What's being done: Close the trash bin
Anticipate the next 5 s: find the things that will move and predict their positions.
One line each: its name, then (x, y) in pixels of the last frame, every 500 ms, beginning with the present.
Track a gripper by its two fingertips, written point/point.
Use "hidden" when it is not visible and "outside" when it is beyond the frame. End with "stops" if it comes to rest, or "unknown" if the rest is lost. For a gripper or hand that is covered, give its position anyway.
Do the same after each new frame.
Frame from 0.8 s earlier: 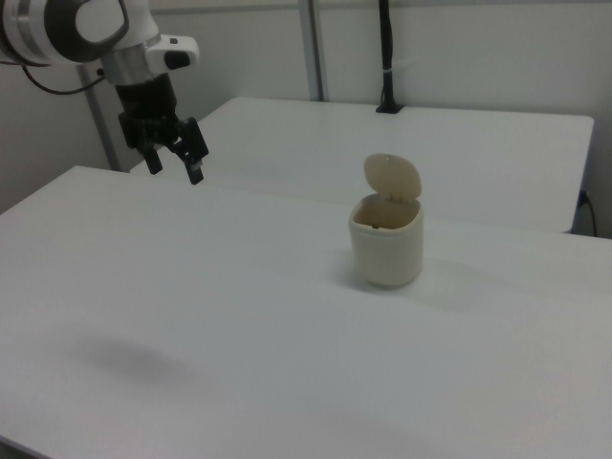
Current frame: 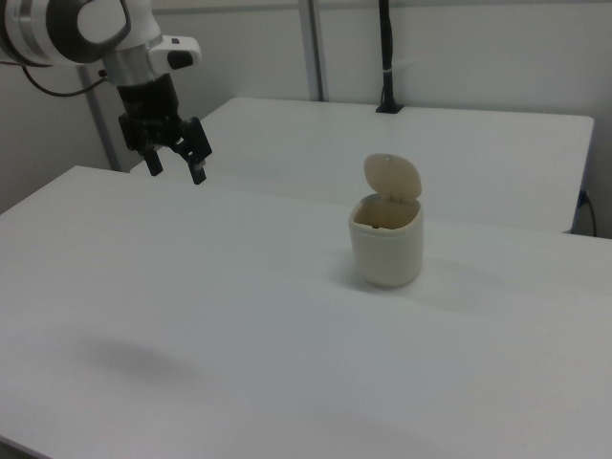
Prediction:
cream trash bin lid: (392, 178) (392, 178) (392, 178) (392, 178) (392, 178) (392, 178) (392, 179) (392, 180) (392, 189) (390, 201) (386, 209)
gripper: (200, 181)/(161, 173) (250, 168)/(228, 163) (306, 132)/(306, 131) (367, 118)/(367, 117) (396, 131)/(396, 130) (397, 144)/(397, 144) (397, 150)/(397, 150) (396, 149)/(396, 149) (393, 171)/(393, 171) (392, 199)/(391, 199) (388, 212)/(388, 212)

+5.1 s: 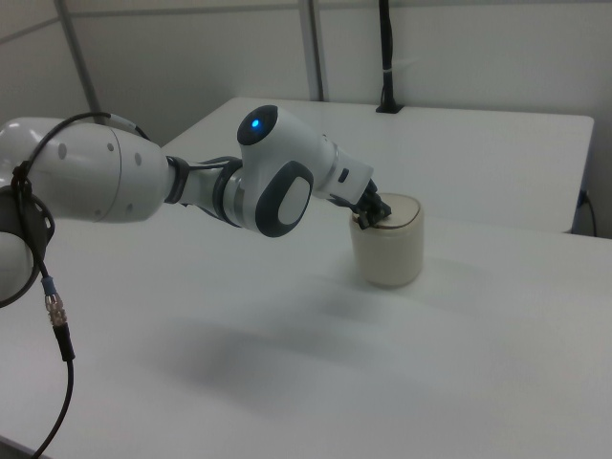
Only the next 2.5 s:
gripper: (388, 213)/(388, 213) (385, 218)/(385, 218) (381, 208)/(380, 207) (313, 156)/(312, 154) (229, 168)/(225, 147) (208, 176)/(184, 158)

